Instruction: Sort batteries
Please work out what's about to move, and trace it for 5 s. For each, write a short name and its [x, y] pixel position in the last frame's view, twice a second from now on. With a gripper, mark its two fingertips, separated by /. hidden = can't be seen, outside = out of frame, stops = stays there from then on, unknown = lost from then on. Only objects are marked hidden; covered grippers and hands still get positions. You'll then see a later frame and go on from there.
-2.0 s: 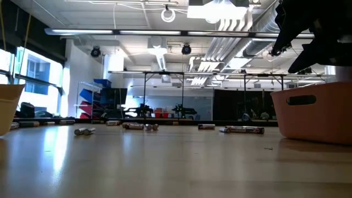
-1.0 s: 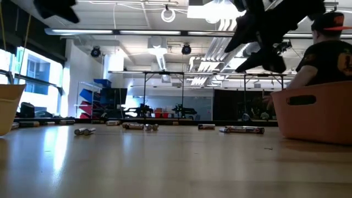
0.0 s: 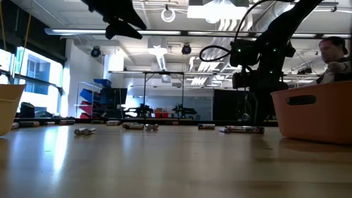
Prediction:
yellow plastic basket: [8, 109] [8, 109] [8, 109] [8, 109] [8, 109] [8, 109] [8, 109] [8, 109] [8, 109] [8, 109] [16, 110]
silver and black battery: [255, 130] [254, 130] [191, 98] [127, 65] [64, 60] [14, 70] hidden hidden hidden hidden hidden
robot's left gripper: [142, 38]/[146, 30] [124, 40]/[127, 32] [88, 35]/[91, 24] [84, 32]/[86, 24] outside outside [85, 9]/outside [56, 15]/[55, 14] outside outside outside
robot's right gripper: [256, 126]/[252, 126] [252, 138]/[249, 136] [228, 111]/[228, 111] [151, 68]/[151, 68] [29, 40]/[30, 40] [2, 60]/[14, 69] [35, 51]/[53, 67] [139, 47]/[139, 47] [170, 38]/[170, 38] [202, 42]/[202, 42] [249, 34]/[249, 34]

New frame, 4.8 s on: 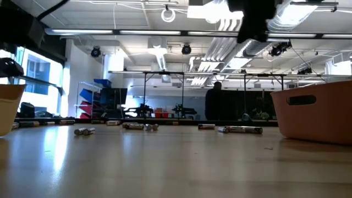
yellow plastic basket: [8, 109] [27, 111] [65, 101] [67, 101] stops
silver and black battery: [253, 130] [253, 130] [253, 130] [253, 130] [253, 130] [254, 112] hidden hidden hidden hidden hidden
silver and black battery: [237, 129] [237, 129] [237, 129] [237, 129] [238, 129] [237, 129] [237, 129] [237, 129] [237, 129] [231, 123] [201, 89]
silver battery: [90, 131] [90, 131] hidden hidden hidden [142, 131] [157, 132] [172, 132] [186, 131] [200, 131] [210, 131]
robot's left gripper: outside [43, 127]/[43, 127] [131, 113]/[131, 113] [140, 55]/[140, 55] [126, 24]/[126, 24] [103, 16]/[103, 16] [98, 27]/[98, 27] [95, 25]/[95, 25] [92, 22]/[92, 22] [96, 22]/[96, 22] [107, 16]/[107, 16]
robot's right gripper: [239, 42]/[239, 42] [255, 40]/[255, 40] [263, 75]/[263, 75] [257, 109]/[260, 111] [249, 136]/[255, 136] [254, 110]/[254, 110] [148, 56]/[149, 58] [112, 57]/[124, 74] [235, 109]/[238, 110] [235, 134]/[238, 133] [245, 128]/[245, 128]

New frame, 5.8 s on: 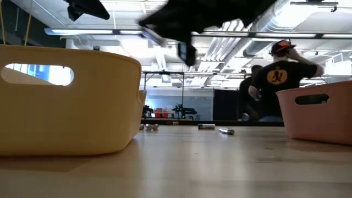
silver battery: [227, 131] [229, 131] [229, 131] [229, 131] [229, 131] [232, 131] [234, 131] stops
robot's left gripper: [109, 19]/[109, 19] [105, 18]/[105, 18] [96, 16]/[96, 16] [104, 20]/[104, 20] [106, 23]/[106, 23] [103, 19]/[103, 19] [96, 11]/[96, 11] [95, 9]/[95, 9] [96, 10]/[96, 10] [110, 19]/[110, 19] [118, 32]/[118, 32]
robot's right gripper: [136, 27]/[136, 30] [108, 35]/[123, 59] [209, 108]/[220, 110] [218, 122]/[230, 123] [219, 135]/[231, 135] [184, 99]/[185, 99] [111, 47]/[112, 48] [136, 52]/[148, 67] [246, 99]/[251, 100] [233, 112]/[242, 114] [232, 137]/[241, 136]

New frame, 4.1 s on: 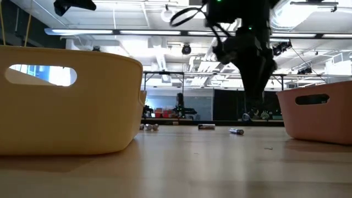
silver battery: [237, 131] [237, 131] [226, 121] [173, 71] [141, 41] hidden hidden hidden hidden hidden hidden
silver and black battery: [206, 127] [206, 127] [206, 127] [206, 127] [206, 127] [206, 127] [206, 127] [195, 110] [176, 81] hidden hidden
robot's left gripper: [97, 11]/[97, 11] [113, 22]/[113, 22] [118, 33]/[118, 33] [102, 34]/[102, 34] [103, 33]/[103, 33] [100, 30]/[100, 30] [99, 27]/[99, 27] [100, 29]/[100, 29] [113, 15]/[113, 15] [111, 25]/[111, 25] [89, 41]/[89, 41]
robot's right gripper: [248, 99]/[254, 101] [234, 118]/[244, 119] [238, 139]/[245, 138] [197, 102]/[198, 102] [116, 42]/[119, 47] [184, 77]/[189, 78] [213, 114]/[212, 114] [210, 131]/[208, 128] [202, 107]/[202, 108] [132, 37]/[133, 41] [129, 43]/[140, 57]

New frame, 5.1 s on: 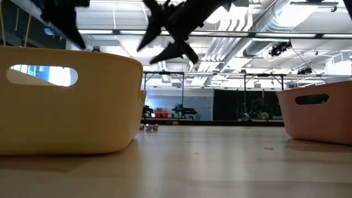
yellow plastic basket: [69, 101] [69, 101] [69, 101] [69, 101] [69, 101] [69, 101] [74, 101] [75, 101] [75, 101] [92, 101] [179, 101]
silver battery: [148, 127] [148, 127] [151, 128] [155, 98] [158, 68] hidden hidden hidden hidden hidden hidden
black and copper battery: [155, 127] [155, 127] [163, 128] [164, 127] [165, 127] [166, 127] [166, 127] [166, 127] [166, 127] [166, 127] hidden
robot's left gripper: [85, 52]/[85, 52] [81, 82]/[81, 82] [88, 74]/[88, 74] [87, 74]/[87, 74] [76, 107]/[76, 107] [72, 121]/[72, 121] [103, 127]/[103, 127] [98, 103]/[98, 103] [64, 96]/[64, 96] [70, 119]/[70, 119] [97, 104]/[97, 104]
robot's right gripper: [139, 53]/[150, 64] [142, 106]/[154, 110] [146, 123]/[158, 125] [131, 104]/[143, 107] [134, 84]/[145, 87] [183, 26]/[183, 26] outside [191, 33]/[191, 33] [168, 79]/[168, 79] [186, 96]/[186, 96] [193, 64]/[193, 64]

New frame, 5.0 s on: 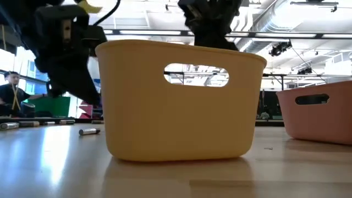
silver battery: [90, 131] [90, 131] [87, 130] [78, 123] hidden hidden hidden hidden hidden hidden hidden
robot's left gripper: [97, 104]/[97, 104] [95, 120]/[99, 117] [83, 146]/[91, 147] [94, 114]/[94, 114] [143, 53]/[143, 53] [157, 55]/[156, 50] [74, 79]/[80, 78] [15, 109]/[30, 110] [33, 115]/[41, 118] outside outside
robot's right gripper: [193, 64]/[193, 64] [208, 63]/[208, 63] [208, 64]/[208, 64] [210, 64]/[210, 64] [207, 61]/[207, 61] [203, 60]/[203, 60] [198, 60]/[198, 60] [192, 61]/[192, 61] stops

